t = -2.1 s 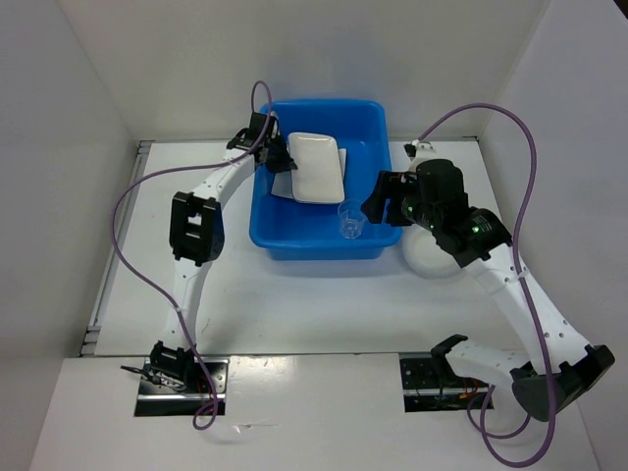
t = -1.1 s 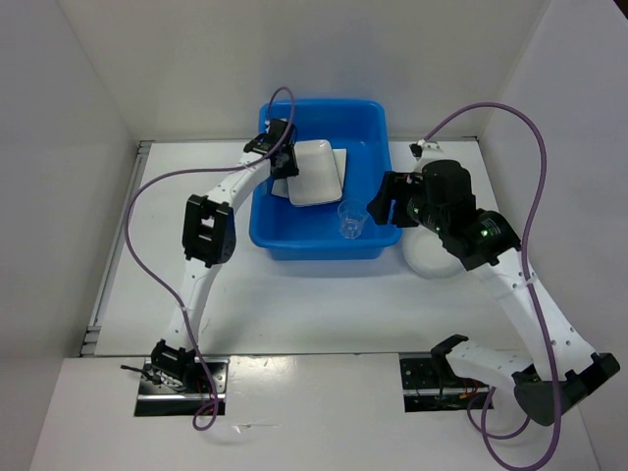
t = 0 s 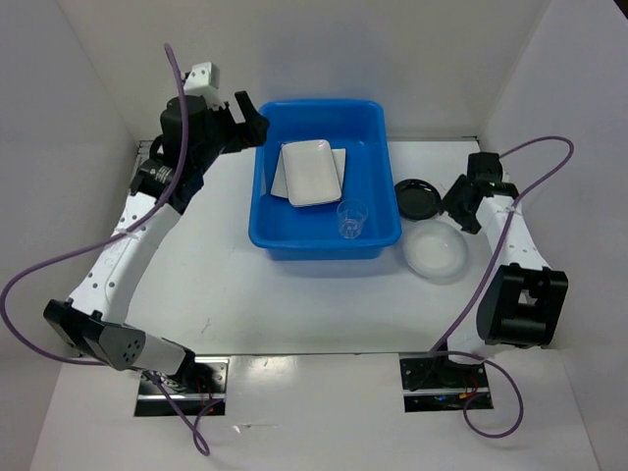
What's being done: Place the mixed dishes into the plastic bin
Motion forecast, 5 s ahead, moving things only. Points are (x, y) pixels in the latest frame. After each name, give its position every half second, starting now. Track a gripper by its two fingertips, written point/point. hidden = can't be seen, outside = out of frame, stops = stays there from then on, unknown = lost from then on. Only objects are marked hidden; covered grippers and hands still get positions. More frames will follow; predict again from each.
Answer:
translucent round plate: (435, 249) (435, 249) (435, 249) (436, 249) (438, 248) (438, 244) (439, 239) (449, 227) (450, 181) (413, 138) (365, 151)
robot's left gripper: (232, 126)/(267, 121) (215, 143)/(251, 140) (206, 148)/(243, 145) (201, 146)/(239, 143) (199, 146)/(237, 143) (198, 146)/(237, 143) (202, 146)/(240, 143) (204, 144)/(242, 142) (203, 145)/(241, 143) (209, 160)/(246, 158) (210, 170)/(246, 167)
robot's right gripper: (443, 215)/(462, 228) (454, 248)/(473, 263) (453, 256)/(473, 271) (451, 259)/(467, 272) (455, 261)/(464, 270) (456, 262)/(462, 268) (458, 243)/(458, 243) (462, 243)/(462, 243) (496, 183)/(496, 183) (403, 145)/(403, 145) (358, 151)/(358, 151)

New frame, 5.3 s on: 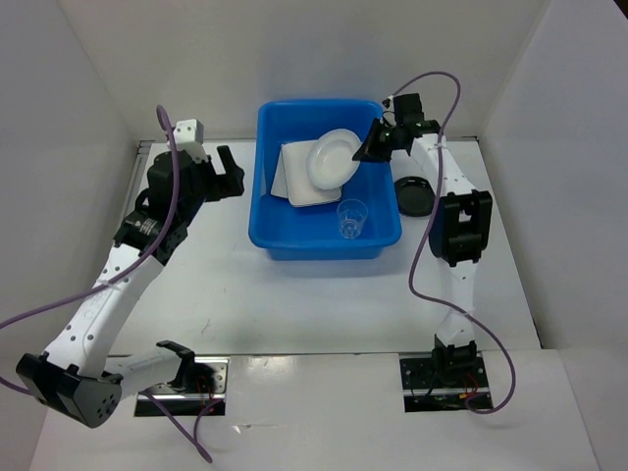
translucent round plate: (334, 159) (316, 166) (311, 169) stops
robot's left gripper: (206, 174)/(242, 170) (206, 177)/(242, 173) (205, 178)/(240, 174) (205, 180)/(241, 177) (208, 185)/(243, 182) (210, 186)/(245, 183) stops
robot's right gripper: (353, 159)/(353, 159) (335, 166)/(335, 166) (334, 175)/(338, 177) (338, 173)/(351, 179) (422, 130)/(436, 141) (446, 192)/(458, 204) (421, 200)/(435, 210) (424, 211)/(435, 223) (421, 211)/(430, 224) (427, 213)/(430, 218) (427, 212)/(427, 212)

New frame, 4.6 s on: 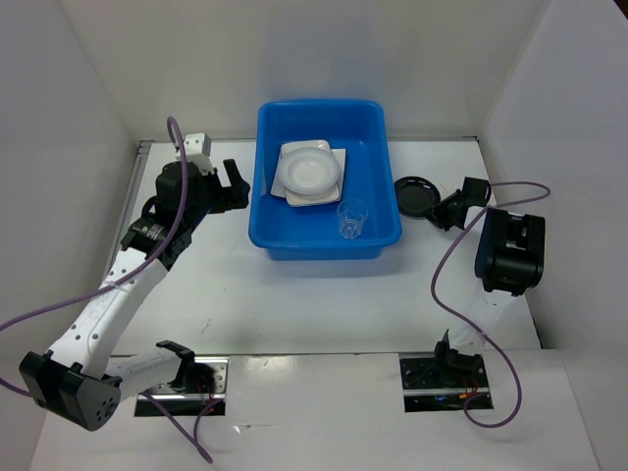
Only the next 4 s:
small black plate: (416, 196) (423, 199) (432, 176) (384, 164) (331, 169) (319, 167) (313, 168) stops
robot's left gripper: (213, 188)/(247, 185) (213, 188)/(247, 185) (216, 189)/(249, 186) (219, 190)/(252, 187) (219, 191)/(252, 188) (219, 193)/(252, 190) (218, 194)/(251, 191) (218, 193)/(251, 190) (198, 196)/(232, 189)
robot's right gripper: (426, 212)/(428, 216) (428, 217)/(428, 217) (466, 198)/(466, 198) (398, 166)/(398, 166) (351, 179)/(351, 179) (341, 171)/(341, 171) (333, 173)/(334, 174) (328, 168)/(344, 173) (367, 174)/(392, 182)

